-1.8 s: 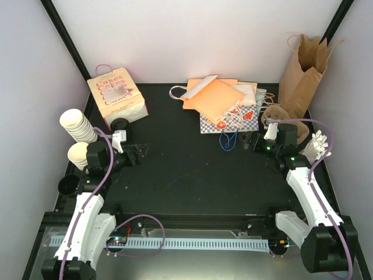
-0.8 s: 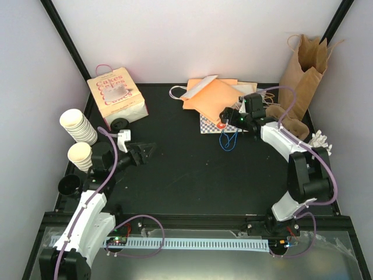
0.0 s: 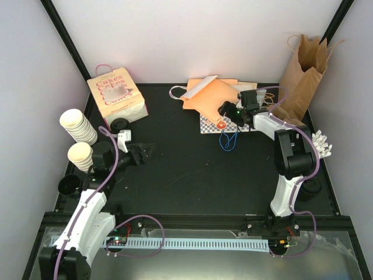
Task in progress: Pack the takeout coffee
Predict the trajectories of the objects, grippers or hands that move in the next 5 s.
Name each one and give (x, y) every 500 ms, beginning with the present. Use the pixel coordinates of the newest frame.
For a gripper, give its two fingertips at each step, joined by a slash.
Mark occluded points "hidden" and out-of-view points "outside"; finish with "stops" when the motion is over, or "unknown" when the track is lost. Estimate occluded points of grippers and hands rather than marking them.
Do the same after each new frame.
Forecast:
orange paper bag with white handles: (213, 99) (213, 99) (212, 96) (211, 94) (204, 107) (195, 135) (194, 142) (195, 143) stops
left gripper: (155, 143)/(149, 156) (154, 144)/(148, 157) (154, 144)/(148, 157) (154, 143)/(148, 156) (166, 146)/(159, 157) (175, 147)/(171, 154) (177, 147)/(174, 152) (175, 148)/(174, 151) (175, 148)/(174, 150) (171, 147)/(170, 150) (168, 149)/(167, 151)
right gripper: (221, 114)/(218, 109) (221, 111)/(219, 108) (222, 108)/(220, 105) (222, 105)/(220, 102) (217, 117)/(216, 115) (209, 143)/(208, 140) (207, 150)/(206, 148) (207, 151)/(207, 149) (209, 151)/(208, 149) (215, 151)/(214, 149) (219, 150)/(218, 148)

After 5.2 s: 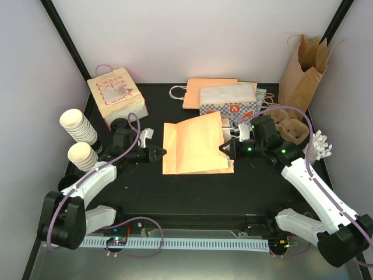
orange paper bag with white handles: (198, 145) (201, 145) (206, 138) (217, 143) (213, 150) (208, 156) (206, 157) (204, 157) stops
left gripper: (167, 151)/(166, 153) (169, 155)/(168, 158) (165, 148)/(163, 153) (174, 153)/(172, 157) (183, 160)/(181, 164) (190, 165)/(187, 169) (183, 158)/(179, 164) (177, 151)/(171, 159) (183, 149)/(177, 160) (200, 152)/(194, 165) (200, 151)/(196, 165)
right gripper: (220, 149)/(219, 147) (217, 147)/(216, 145) (220, 143)/(219, 141) (228, 137)/(227, 134) (218, 142)/(217, 140) (210, 148)/(209, 144) (216, 151)/(214, 143) (222, 154)/(219, 142) (223, 155)/(219, 142) (220, 156)/(216, 143) (221, 156)/(216, 143)

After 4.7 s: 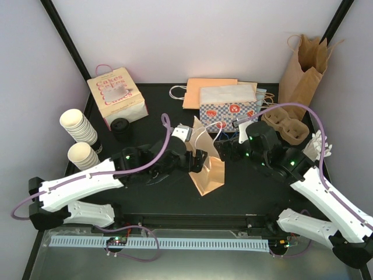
orange paper bag with white handles: (203, 157) (200, 157) (191, 159) (175, 162) (174, 161) (173, 161) (169, 149) (167, 135) (170, 126) stops
left gripper: (207, 153)/(202, 168) (194, 150)/(191, 162) (178, 146)/(177, 158) (159, 143)/(158, 158) (160, 144)/(158, 159) (161, 145)/(158, 160) (159, 136)/(156, 149) (157, 123)/(155, 133) (157, 113)/(155, 122) (158, 111)/(155, 119) (159, 111)/(156, 118)
right gripper: (219, 156)/(214, 143) (222, 156)/(217, 144) (225, 156)/(219, 143) (225, 155)/(223, 139) (226, 151)/(224, 135) (227, 147)/(225, 131) (236, 134)/(236, 121) (252, 125)/(251, 114) (269, 126)/(263, 115) (275, 126)/(267, 115) (275, 125)/(268, 115)

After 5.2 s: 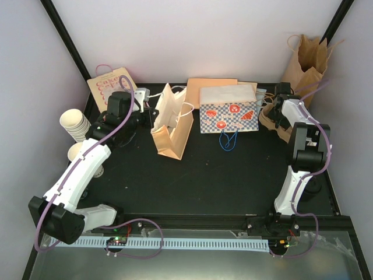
orange paper bag with white handles: (172, 124) (167, 132) stops
brown pulp cup carrier: (281, 123) (280, 123) (279, 121) (279, 121) (279, 120) (279, 120) (280, 119) (282, 116) (290, 105) (259, 110) (228, 150)
left gripper: (159, 111)/(156, 118) (159, 110)/(154, 120) (159, 110)/(152, 122) (155, 109)/(149, 123) (153, 109)/(146, 123) (153, 109)/(147, 124) (154, 110)/(147, 124) (154, 110)/(147, 124) (154, 110)/(147, 124) (154, 111)/(147, 125) (151, 113)/(146, 127)
right gripper: (275, 124)/(268, 116) (274, 123)/(268, 114) (268, 121)/(261, 114) (265, 120)/(259, 113) (263, 119)/(258, 113) (263, 118)/(258, 112) (262, 117)/(258, 111) (265, 114)/(261, 109) (272, 104)/(269, 99) (241, 114)/(239, 109) (211, 160)/(208, 152)

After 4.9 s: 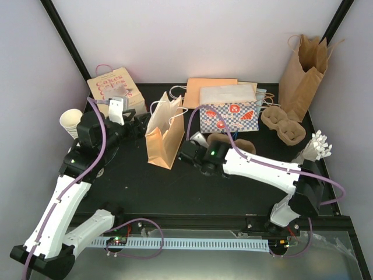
brown pulp cup carrier: (231, 146) (211, 174) (210, 175) (210, 175) (209, 175) (209, 175) (211, 165) (209, 140) (208, 142) (209, 155) (210, 159)
left gripper: (152, 113)/(146, 127) (150, 115)/(145, 128) (151, 116)/(146, 129) (152, 117)/(147, 130) (152, 118)/(147, 131) (152, 118)/(147, 130) (153, 117)/(148, 130) (156, 118)/(152, 129) (160, 118)/(155, 128) (155, 118)/(152, 128) (153, 118)/(150, 127)
right gripper: (213, 156)/(212, 148) (196, 191)/(184, 179) (198, 186)/(191, 174) (200, 181)/(197, 168) (201, 178)/(201, 166) (202, 177)/(202, 167) (206, 167)/(205, 159) (210, 134)/(207, 123) (209, 108)/(202, 89) (209, 141)/(202, 126) (209, 161)/(204, 147)

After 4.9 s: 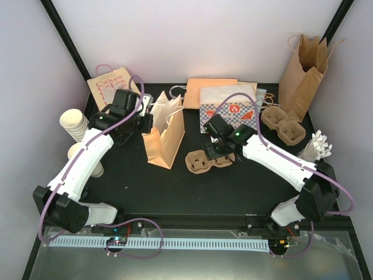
orange paper bag with white handles: (164, 132) (164, 125) (164, 123) (164, 123) (164, 124) (171, 130) (180, 138) (181, 137) (181, 137) (181, 140) (181, 143)
brown pulp cup carrier: (210, 159) (210, 159) (210, 159) (213, 147) (217, 131) (203, 119) (187, 115) (185, 120) (186, 125) (185, 127) (184, 130)
left gripper: (153, 118)/(151, 128) (150, 117)/(147, 125) (150, 117)/(147, 125) (150, 117)/(147, 125) (150, 118)/(147, 126) (158, 121)/(154, 127) (165, 125)/(162, 129) (168, 125)/(165, 128) (167, 125)/(164, 129) (166, 129)/(164, 133) (166, 132)/(163, 137)
right gripper: (210, 160)/(205, 146) (202, 164)/(198, 152) (205, 163)/(202, 154) (209, 152)/(207, 144) (214, 135)/(213, 130) (201, 120)/(198, 116) (185, 114)/(183, 110) (184, 117)/(182, 114) (186, 123)/(184, 119) (187, 127)/(185, 123) (189, 131)/(186, 127)

